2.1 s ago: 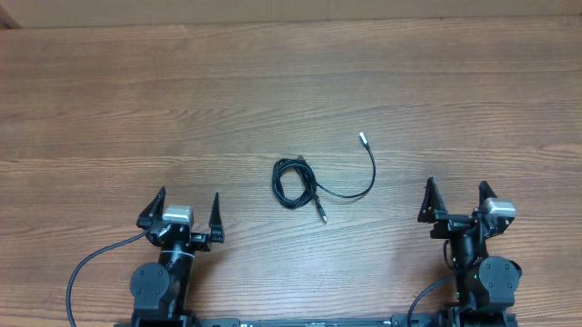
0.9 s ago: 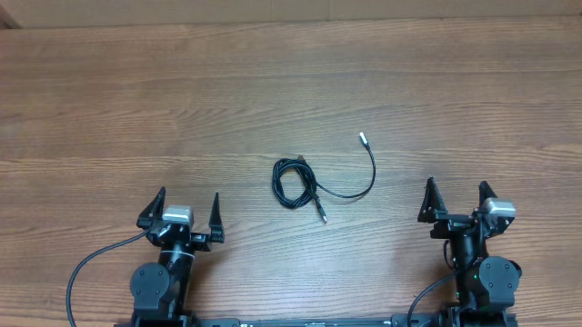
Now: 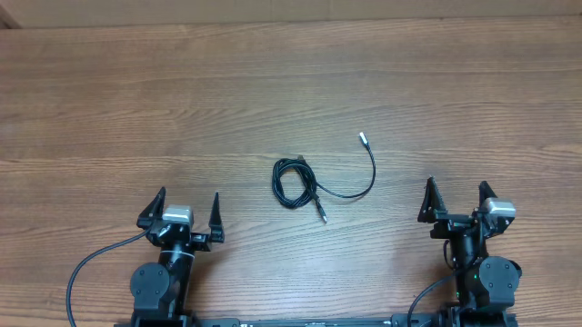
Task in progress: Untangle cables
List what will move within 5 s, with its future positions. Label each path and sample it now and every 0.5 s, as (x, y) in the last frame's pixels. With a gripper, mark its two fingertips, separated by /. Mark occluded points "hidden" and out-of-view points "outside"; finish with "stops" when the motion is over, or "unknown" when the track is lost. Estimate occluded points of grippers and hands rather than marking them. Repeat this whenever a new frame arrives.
robot's left gripper: (167, 189)/(216, 194) (161, 189)/(212, 194) (204, 186)/(248, 210) (213, 189)/(255, 218) (216, 191)/(256, 220) (213, 190)/(255, 219) (210, 189)/(252, 217) (210, 186)/(252, 210) (212, 192)/(253, 212) (215, 199)/(254, 218) (219, 211)/(256, 229)

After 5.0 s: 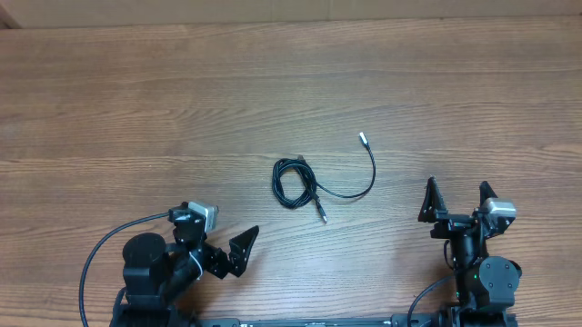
coiled black cable bundle: (311, 181) (311, 181) (311, 181) (311, 181) (311, 181) (311, 181) (311, 181) (311, 182) (311, 187) (310, 193) (309, 204)
robot's left gripper: (219, 211)/(256, 229) (225, 230)/(255, 228) (203, 234)/(237, 220) (193, 231)/(230, 211) (199, 222)/(229, 202) (207, 207)/(242, 187) (240, 210)/(277, 195) (258, 207)/(286, 195) (279, 198)/(279, 198) (277, 203)/(278, 203) (281, 226)/(281, 226)

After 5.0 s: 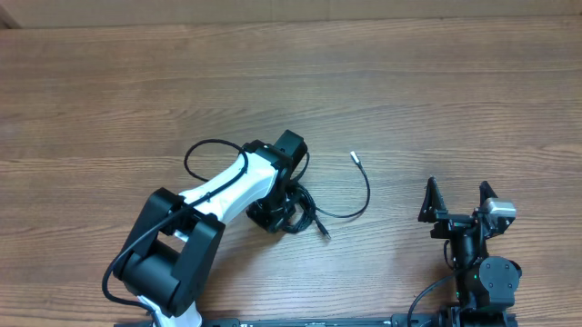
coiled black cable bundle: (309, 204) (328, 216) (337, 221) (338, 219) (339, 216) (339, 213) (339, 213) (339, 213) (337, 206) (336, 200) (336, 200)
robot's left gripper: (281, 226)/(281, 226) (306, 240)/(307, 239) (305, 247)/(310, 242) (301, 246)/(315, 233) (275, 242)/(315, 226) (268, 188)/(307, 192) (280, 184)/(311, 193) (304, 200)/(326, 209) (305, 209)/(307, 209) (298, 221)/(337, 205) (284, 183)/(324, 187)

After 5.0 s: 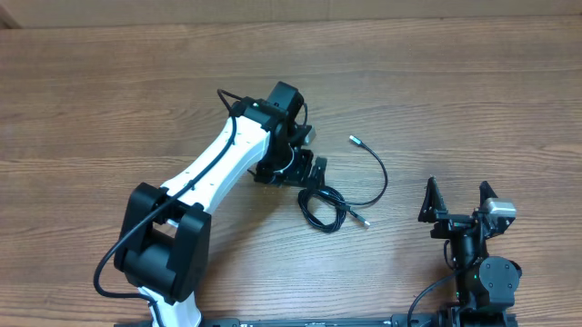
coiled black cable bundle: (336, 200) (336, 200) (342, 206) (349, 215) (350, 215) (350, 215) (350, 215) (350, 215) (349, 215) (341, 212) (325, 199)
robot's left gripper: (284, 183)/(324, 187) (292, 198)/(329, 211) (312, 216)/(315, 216) (317, 219)/(317, 219) (317, 219)/(318, 219) (317, 219)/(318, 218) (317, 218)/(318, 218) (317, 218)/(318, 218) (318, 218)/(318, 218) (297, 224)/(297, 223) (285, 218)/(294, 213)
robot's right gripper: (435, 180)/(483, 184) (435, 180)/(483, 184) (435, 180)/(483, 184) (435, 180)/(483, 184) (435, 180)/(483, 184) (436, 178)/(484, 180) (388, 206)/(409, 194) (383, 212)/(399, 213) (396, 204)/(428, 215) (388, 218)/(420, 235) (390, 220)/(422, 238)

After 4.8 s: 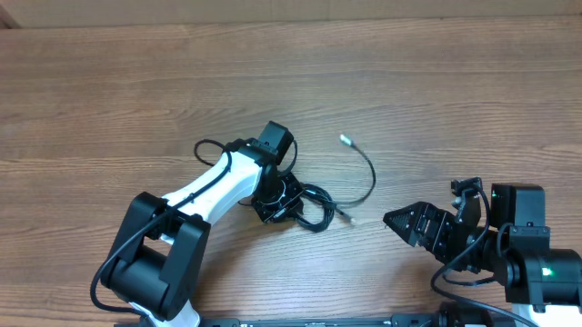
coiled black cable bundle: (325, 199) (325, 198) (325, 198) (323, 200) (316, 187) (306, 188) (304, 189) (300, 189) (291, 193) (291, 195) (303, 195)
robot's left gripper: (295, 218)/(301, 214) (261, 211)/(283, 204) (271, 213)/(294, 204) (290, 210)/(290, 210) (285, 177)/(285, 177) (270, 184)/(270, 184) (275, 176)/(275, 177) (273, 181)/(274, 181) (256, 179)/(256, 179) (264, 182)/(264, 182) (295, 197)/(295, 197)
robot's right gripper: (388, 221)/(420, 238) (390, 220)/(423, 238) (390, 220)/(423, 238) (390, 220)/(423, 238) (390, 222)/(423, 240) (374, 228)/(389, 222) (360, 223)/(374, 214) (303, 224)/(317, 215) (303, 227)/(303, 226) (286, 222)/(287, 222) (307, 194)/(308, 194)

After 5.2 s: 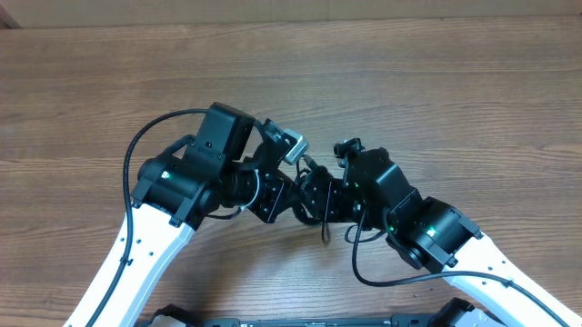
coiled black cable bundle: (308, 195) (312, 189) (310, 180) (301, 179) (291, 182) (291, 183) (280, 183) (275, 183) (288, 190) (293, 185) (295, 177)
robot's left gripper: (304, 199)/(304, 199) (301, 189)/(301, 189) (287, 179)/(287, 179) (278, 182)/(279, 182) (262, 177)/(263, 177) (262, 174)/(262, 174) (254, 168)/(255, 168) (254, 177)/(254, 177) (268, 185)/(268, 185) (273, 196)/(273, 196) (288, 186)/(288, 186)
robot's right gripper: (302, 190)/(315, 191) (326, 202)/(364, 202) (341, 233)/(374, 217) (320, 216)/(342, 203) (320, 228)/(320, 228) (310, 218)/(310, 218) (294, 199)/(294, 199) (270, 179)/(270, 179) (262, 158)/(262, 158) (281, 154)/(281, 154) (294, 162)/(294, 162)

